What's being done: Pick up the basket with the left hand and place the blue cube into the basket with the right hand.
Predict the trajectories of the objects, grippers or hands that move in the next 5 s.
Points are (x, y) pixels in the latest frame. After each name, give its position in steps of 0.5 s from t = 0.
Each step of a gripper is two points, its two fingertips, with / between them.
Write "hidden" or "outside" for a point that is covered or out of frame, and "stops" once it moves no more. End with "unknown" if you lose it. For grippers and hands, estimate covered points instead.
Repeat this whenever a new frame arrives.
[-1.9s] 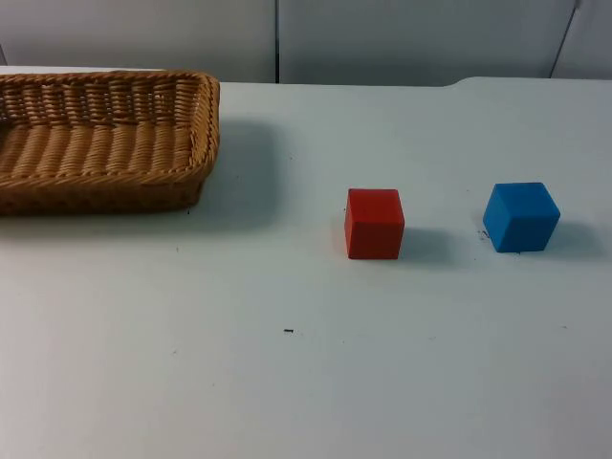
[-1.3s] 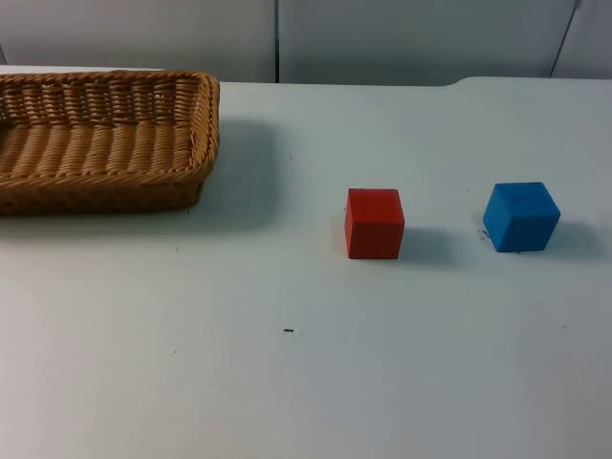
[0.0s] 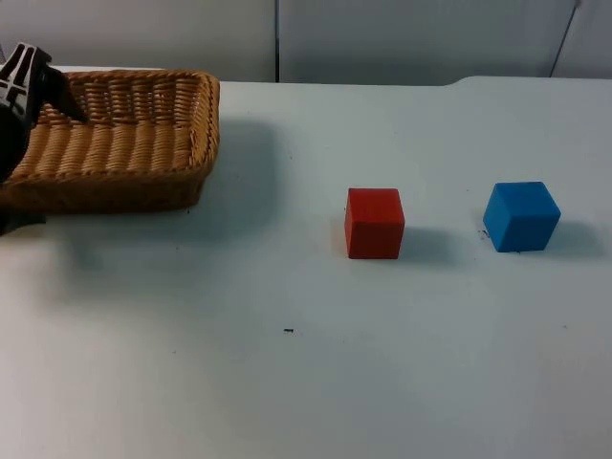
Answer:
wicker basket: (98, 142) (102, 135) (140, 123) (119, 11) (119, 94) (124, 190) (112, 207) (110, 206) (109, 213) stops
robot's left gripper: (44, 208)/(79, 130) (61, 197)/(82, 148) (81, 181)/(85, 172) (34, 60)/(36, 48) (36, 112)/(44, 101) outside outside outside/(9, 169) (2, 199)/(12, 195) outside/(10, 191) outside/(10, 191)
robot's right gripper: outside outside outside outside outside outside outside outside (571, 103)/outside (523, 194)/(608, 195) (503, 220)/(583, 222)

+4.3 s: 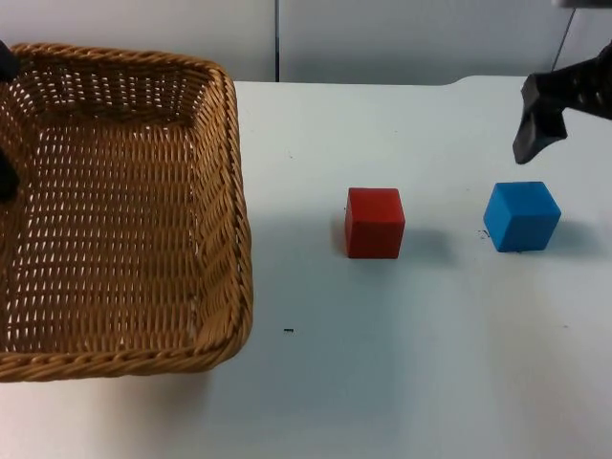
wicker basket: (107, 212) (107, 212) (105, 213) (105, 215) (105, 216) (105, 217) (106, 217) (107, 217) (116, 222) stops
blue cube: (521, 217) (521, 217) (521, 217) (537, 172) (552, 126) (533, 88) (374, 76) (216, 64) (141, 101) (123, 169) (114, 198)
robot's left gripper: outside/(10, 191) outside/(10, 191) outside/(8, 192) outside/(8, 192) outside/(8, 192) outside/(8, 194) outside/(8, 194) outside/(9, 194) (9, 207)/(19, 203) stops
robot's right gripper: (537, 158)/outside (509, 216)/(591, 218) (503, 219)/(568, 222) (511, 217)/(555, 221) (519, 199)/(564, 203) (543, 42)/(596, 45) outside (185, 48)/(244, 37) (91, 97)/(148, 82) (77, 180)/(129, 160) (80, 204)/(138, 179)

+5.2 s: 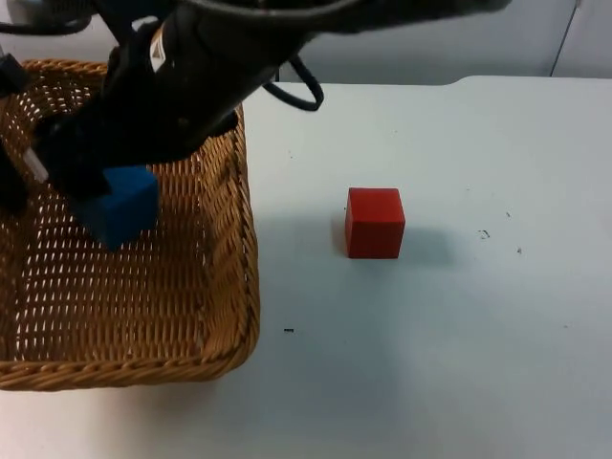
wicker basket: (115, 226) (116, 228) (121, 216) (128, 253) stops
blue cube: (113, 200) (113, 200) (125, 192) (136, 227) stops
robot's left gripper: (10, 207)/(20, 203) (14, 213)/(24, 209) (36, 202)/(45, 198) (50, 241)/(58, 237) (51, 239)/(59, 235) (28, 238)/(79, 218) outside/(55, 163) outside outside outside outside
robot's right gripper: (70, 185)/(150, 150) (97, 4)/outside (190, 16)/outside outside outside outside outside outside outside outside outside

